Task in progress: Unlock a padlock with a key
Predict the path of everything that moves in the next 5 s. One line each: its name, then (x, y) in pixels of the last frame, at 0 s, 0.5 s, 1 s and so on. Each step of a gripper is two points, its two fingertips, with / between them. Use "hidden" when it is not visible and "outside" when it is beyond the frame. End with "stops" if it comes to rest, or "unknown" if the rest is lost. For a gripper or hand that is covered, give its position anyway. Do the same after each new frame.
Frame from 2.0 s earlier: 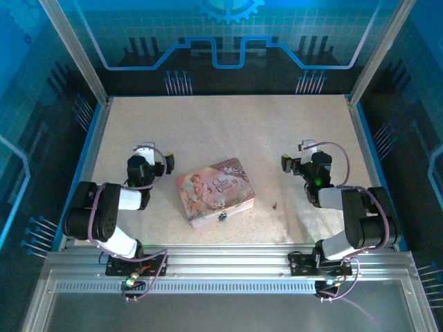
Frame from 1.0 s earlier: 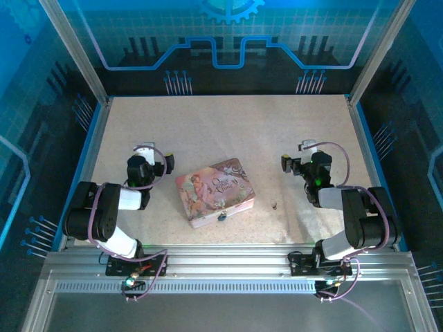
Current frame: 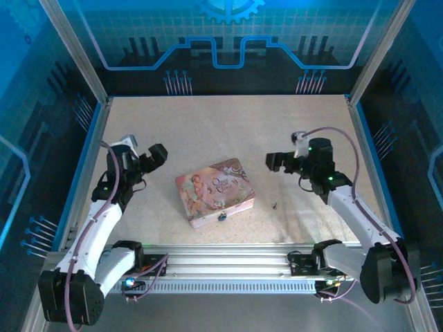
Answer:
pink illustrated box: (215, 192) (215, 192) (215, 192) (220, 178) (223, 174) (226, 170) stops
small metal padlock: (222, 216) (226, 216) (222, 216) (220, 201) (221, 197) (221, 192) (220, 191) (219, 190) (221, 192) (218, 190) (222, 192)
robot's left gripper: (140, 159)/(160, 148) (165, 196)/(184, 183) (181, 198)/(196, 187) (187, 172)/(204, 163) (195, 154)/(214, 146) (182, 147)/(201, 138) (174, 162)/(193, 154) (174, 162)/(193, 154) (174, 162)/(193, 154) (174, 162)/(193, 154) (179, 162)/(196, 152)
robot's right gripper: (270, 154)/(291, 155) (240, 183)/(259, 184) (233, 186)/(252, 187) (236, 183)/(255, 185) (238, 180)/(258, 183) (253, 179)/(274, 182) (269, 202)/(282, 203) (274, 206)/(281, 207) (275, 208)/(280, 208) (277, 206)/(277, 206) (269, 189)/(269, 189)

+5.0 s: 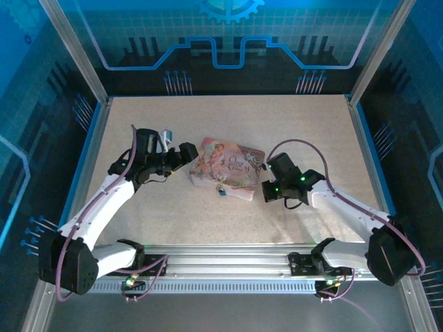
small key on a ring: hidden hidden (228, 167) (220, 166) (213, 165) (211, 157) (211, 148) (212, 144) (215, 144) stops
robot's left gripper: (179, 162)/(196, 153) (199, 163)/(207, 147) (209, 169)/(209, 150) (213, 167)/(211, 150) (212, 164)/(210, 155) (211, 160)/(211, 160) (205, 137)/(205, 137) (215, 129)/(215, 129) (215, 128)/(215, 128) (216, 128)/(216, 128) (210, 132)/(214, 130)
robot's right gripper: (269, 189)/(270, 189) (251, 162)/(251, 162) (228, 163)/(228, 162) (216, 163)/(216, 163) (214, 165)/(215, 165) (215, 166)/(215, 166) (223, 164)/(229, 161) (224, 147)/(228, 146) (221, 141)/(223, 141) (221, 140)/(221, 140) (223, 145)/(223, 145)

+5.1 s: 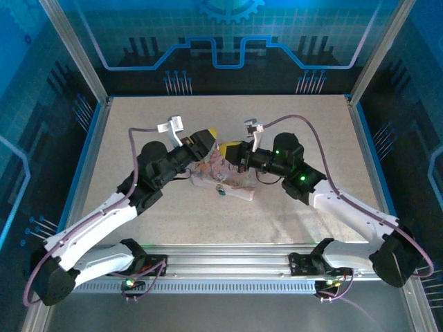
small key on a ring: (217, 145) hidden hidden hidden hidden (217, 155) (223, 158) stops
robot's left gripper: (204, 131)/(211, 128) (188, 140)/(197, 130) (202, 151)/(208, 142) (206, 151)/(208, 147) (208, 149)/(209, 149) (215, 145)/(215, 145) (220, 149)/(221, 149) stops
robot's right gripper: (223, 146)/(223, 146) (235, 146)/(235, 146) (224, 150)/(224, 150) (219, 151)/(219, 151) (219, 158)/(223, 150) (236, 154)/(244, 146) (232, 154)/(235, 149) (226, 156)/(228, 153) stops

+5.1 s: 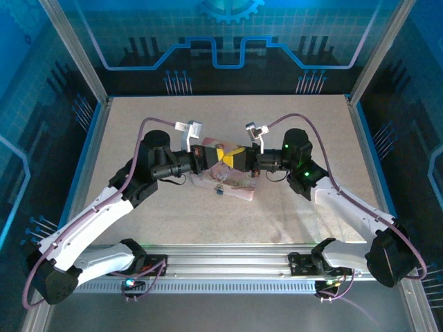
small key on a ring: (221, 159) (225, 161) (230, 163) (236, 169) (242, 176) (242, 177) stops
robot's left gripper: (220, 149)/(220, 149) (213, 148)/(216, 149) (200, 163)/(213, 165) (202, 188)/(216, 191) (207, 191)/(221, 196) (209, 191)/(222, 196) (212, 191)/(224, 196) (214, 190)/(226, 194) (218, 189)/(227, 192) stops
robot's right gripper: (225, 156)/(225, 156) (228, 158)/(228, 158) (234, 166)/(234, 166) (242, 170)/(242, 170) (245, 177)/(245, 177) stops

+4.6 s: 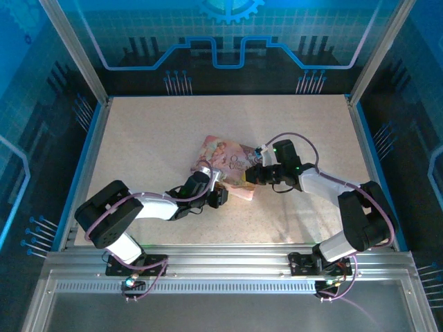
pink illustrated box: (228, 167) (231, 167) (234, 165) (236, 164) (237, 163) (236, 162) (235, 161) (235, 160) (234, 160) (231, 157) (228, 154)
small metal padlock: (219, 187) (222, 184) (227, 180) (231, 176) (233, 173) (231, 171) (231, 171) (232, 170) (232, 170) (230, 166) (228, 162)
small key on a ring: (242, 177) (244, 181) (246, 188) (245, 194) (243, 190) (240, 185) (239, 184) (238, 183) (237, 181) (235, 177) (231, 174)
robot's left gripper: (220, 188)/(226, 191) (222, 188)/(228, 190) (228, 185)/(234, 185) (232, 183)/(237, 182) (232, 180)/(237, 179) (231, 178)/(236, 177) (231, 178)/(236, 177) (231, 178)/(236, 177) (231, 176)/(235, 174) (229, 174)/(233, 172) (228, 170)/(231, 168)
robot's right gripper: (245, 177)/(245, 177) (247, 178)/(247, 178) (251, 187)/(251, 187) (250, 193)/(250, 193) (247, 190)/(247, 190) (245, 186)/(245, 186) (245, 183)/(245, 183) (244, 183)/(244, 183) (242, 180)/(242, 180) (239, 177)/(239, 177) (235, 171)/(235, 171)

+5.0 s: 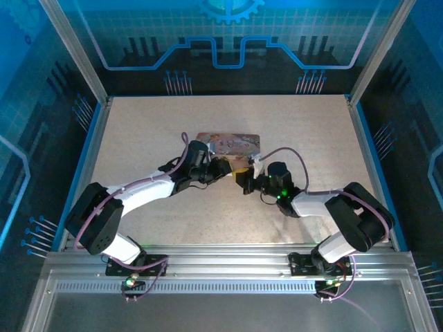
pink illustrated box: (228, 154) (227, 153) (228, 156) (226, 157) (224, 158) (222, 158) stops
small metal padlock: (228, 162) (228, 160) (229, 170) (226, 179) (224, 185) (222, 184) (221, 184) (220, 182) (220, 181) (217, 180) (214, 177)
small key on a ring: (231, 174) (230, 172) (232, 180) (229, 185) (226, 188) (223, 187) (222, 186) (221, 185) (221, 184) hidden hidden
robot's left gripper: (228, 170)/(231, 168) (227, 168)/(231, 166) (228, 178)/(233, 175) (221, 186)/(229, 181) (213, 189)/(220, 183) (213, 187)/(218, 180) (215, 187)/(219, 180) (215, 183)/(218, 178) (217, 181)/(219, 178) (215, 180)/(216, 179) (212, 178)/(213, 177)
robot's right gripper: (235, 171)/(235, 171) (235, 170)/(235, 170) (235, 181)/(236, 181) (231, 188)/(231, 188) (229, 188)/(229, 188) (227, 187)/(227, 187) (225, 186)/(225, 186) (224, 185)/(224, 185) (223, 184)/(223, 184) (224, 181)/(229, 183) (228, 180)/(244, 174)

